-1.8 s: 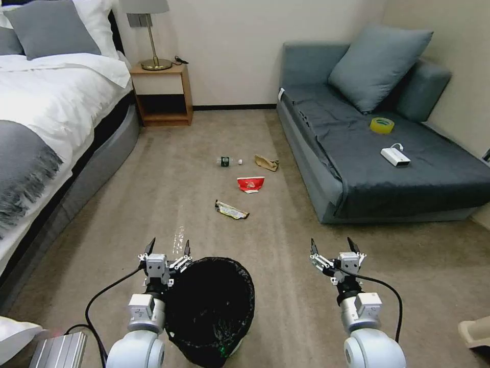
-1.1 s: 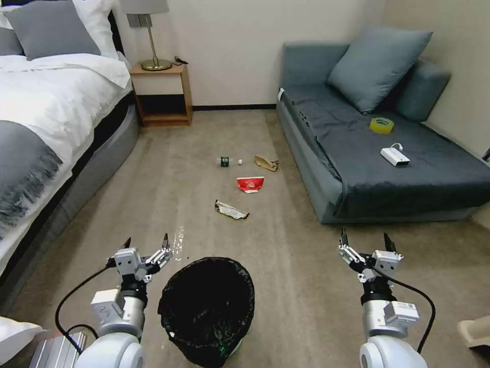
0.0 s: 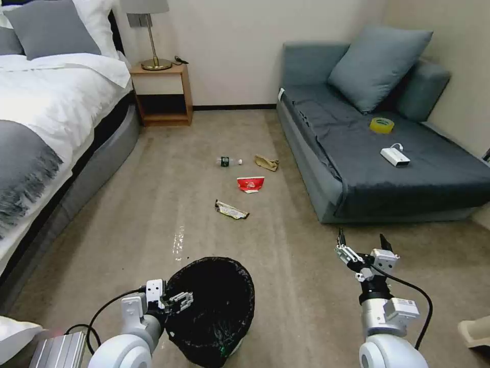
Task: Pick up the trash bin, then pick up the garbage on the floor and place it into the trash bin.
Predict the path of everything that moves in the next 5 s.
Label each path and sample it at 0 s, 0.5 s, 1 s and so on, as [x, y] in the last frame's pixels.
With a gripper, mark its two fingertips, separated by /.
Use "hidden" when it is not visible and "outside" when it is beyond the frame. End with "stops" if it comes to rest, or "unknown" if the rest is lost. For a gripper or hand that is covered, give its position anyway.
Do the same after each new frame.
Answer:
trash bin with black liner: [207, 311] [207, 311] [213, 305] [197, 285] [181, 265] [179, 260] [177, 256] [176, 255] [175, 254] [167, 250] [153, 250]
yellow and white snack wrapper: [231, 210] [231, 210] [231, 210] [231, 210] [231, 210] [231, 213] [230, 221] [230, 251] [228, 282] [227, 293] [227, 293]
red and white wrapper: [250, 184] [250, 184] [250, 184] [250, 184] [250, 184] [250, 187] [251, 192] [251, 215] [252, 240] [253, 248] [253, 248]
robot's left gripper: [159, 295]/[192, 290] [167, 294]/[184, 291] [176, 291]/[178, 291] [165, 279]/[167, 279] [142, 253]/[144, 253] [139, 248]/[141, 247] [138, 247]/[139, 246] [137, 246]/[139, 245] [137, 245]/[138, 245] [129, 240]/[130, 239] [111, 240]/[113, 240]
robot's right gripper: [381, 237]/[341, 231] [383, 239]/[344, 232] [383, 239]/[344, 231] [369, 244]/[331, 244] [353, 252]/[316, 254] [349, 252]/[312, 256] [348, 251]/[311, 255] [348, 250]/[311, 254] [346, 244]/[309, 248] [329, 232]/[294, 241] [291, 250]/[266, 264]

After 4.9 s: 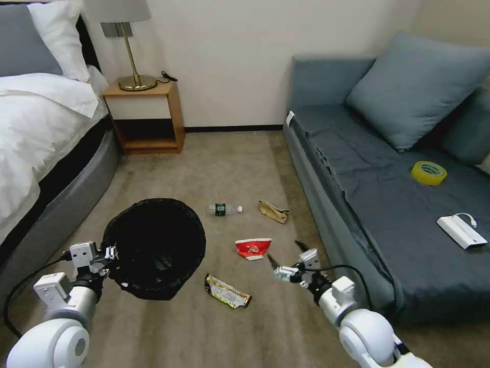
trash bin with black liner: [155, 248] [147, 255] [140, 260] [138, 261] [137, 261] [138, 260] [138, 261] [138, 261] [142, 261] [151, 264] [160, 266]
yellow and white snack wrapper: [227, 293] [227, 293] [227, 293] [227, 293] [226, 294] [224, 295] [223, 295] [222, 294] [219, 284] [214, 265] [209, 246]
robot's left gripper: [113, 239]/[114, 239] [108, 246]/[110, 246] [99, 253]/[101, 252] [91, 253]/[92, 252] [97, 252]/[98, 251] [98, 251]/[100, 250] [98, 252]/[99, 252] [99, 252]/[100, 251] [99, 252]/[100, 252] [98, 252]/[100, 252] [105, 252]/[107, 252]
robot's right gripper: [294, 246]/[268, 260] [262, 273]/[242, 289] [245, 286]/[228, 303] [246, 283]/[230, 298] [250, 289]/[234, 304] [242, 302]/[225, 319] [242, 304]/[226, 322] [241, 304]/[231, 314] [239, 307]/[236, 309] [240, 294]/[240, 294] [246, 245]/[246, 245]

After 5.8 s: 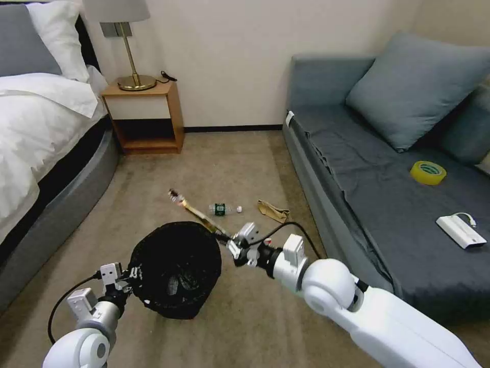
trash bin with black liner: [175, 269] [186, 271] [191, 275] [189, 275] [171, 258] [163, 253] [162, 255] [160, 253] [162, 250] [161, 248] [157, 247]
yellow and white snack wrapper: [201, 215] [190, 255] [194, 265] [198, 287] [181, 275] [172, 270] [171, 272] [171, 270] [174, 267] [173, 265] [169, 264]
red and white wrapper: [253, 248] [253, 248] [253, 248] [253, 248] [253, 248] [253, 248] [253, 248] [253, 248] [253, 248] [253, 251] [252, 259]
robot's left gripper: [141, 260]/[142, 260] [153, 263]/[154, 262] [158, 266]/[159, 266] [157, 267]/[158, 266] [134, 253]/[135, 252] [126, 249]/[127, 249] [125, 251]/[127, 251] [122, 250]/[123, 249] [124, 247]/[126, 247] [123, 246]/[125, 246] [119, 245]/[120, 245]
robot's right gripper: [217, 235]/[217, 235] [206, 269]/[206, 269] [209, 280]/[209, 280] [215, 272]/[206, 285] [254, 225]/[228, 249] [316, 219]/[280, 235] [333, 242]/[294, 250] [329, 232]/[291, 240] stops

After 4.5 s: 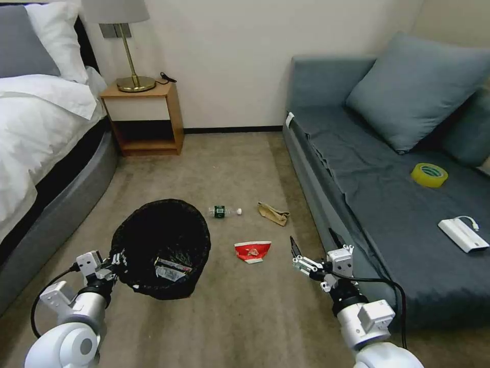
trash bin with black liner: [161, 248] [157, 247] [151, 246] [148, 247] [151, 253] [153, 257] [151, 256] [150, 257] [150, 259] stops
yellow and white snack wrapper: [173, 265] [169, 264] [164, 262] [160, 263] [159, 269] [159, 272] [158, 270] [157, 271] [157, 273] [156, 274] [157, 277]
red and white wrapper: [253, 251] [252, 259] [253, 278] [255, 308] [255, 315] [255, 315] [255, 315] [255, 315] [255, 314] [256, 303] [257, 287]
robot's left gripper: [123, 246]/[125, 246] [119, 245]/[120, 245] [112, 244]/[114, 244] [110, 245]/[111, 245] [118, 246]/[120, 246] [117, 249]/[118, 249] [111, 249]/[113, 248] [112, 252]/[114, 252] [112, 254]/[113, 253] [112, 255]/[113, 255] [110, 258]/[112, 257]
robot's right gripper: [331, 232]/[293, 240] [330, 232]/[292, 240] [325, 226]/[288, 235] [317, 225]/[281, 236] [293, 257]/[272, 280] [268, 276]/[258, 300] [268, 290]/[262, 314] [272, 295]/[264, 318] [271, 298]/[264, 317] [268, 302]/[265, 309] [267, 300]/[266, 300]

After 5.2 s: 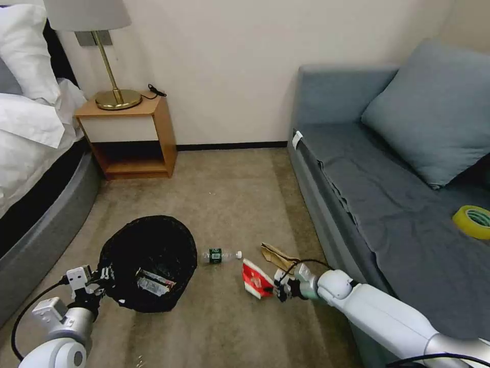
trash bin with black liner: [149, 263] [162, 269] [175, 273] [188, 277] [187, 272] [179, 265] [168, 252] [160, 244] [158, 243] stops
yellow and white snack wrapper: [157, 278] [170, 284] [183, 290] [197, 294] [196, 287] [186, 276] [176, 264] [169, 257] [167, 257] stops
red and white wrapper: [258, 280] [238, 222] [213, 217] [186, 258] [190, 268] [184, 284] [175, 273] [168, 267] [166, 266] stops
robot's left gripper: [111, 259]/[112, 259] [123, 264]/[124, 264] [142, 267]/[144, 267] [155, 268]/[156, 268] [157, 262]/[159, 262] [145, 256]/[146, 255] [124, 240]/[125, 240] [126, 239]/[127, 239] [121, 240]/[123, 239] stops
robot's right gripper: [266, 289]/[266, 289] [258, 226]/[258, 226] [209, 232]/[209, 232] [198, 270]/[198, 270] [207, 271]/[204, 278] [234, 217]/[217, 239] [284, 204]/[250, 223] [319, 244]/[281, 253] [323, 244]/[284, 251] [326, 246]/[287, 250] [320, 244]/[281, 248]

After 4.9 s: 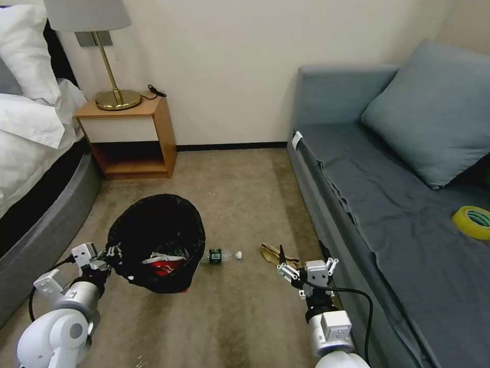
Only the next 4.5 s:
trash bin with black liner: [156, 243] [155, 243] [155, 243] [154, 244] [154, 245] [165, 250] [156, 246] [150, 243] [149, 245] [150, 248]
red and white wrapper: [164, 266] [163, 266] [162, 266] [162, 267] [162, 268] [172, 273] [165, 269] [159, 266] stops
robot's right gripper: [321, 245]/[282, 248] [318, 242]/[280, 246] [317, 239]/[278, 244] [315, 240]/[277, 245] [310, 238]/[272, 244] [296, 231]/[267, 245] [279, 245]/[257, 261] [288, 267]/[270, 282] [294, 272]/[277, 285] [285, 274]/[270, 285]

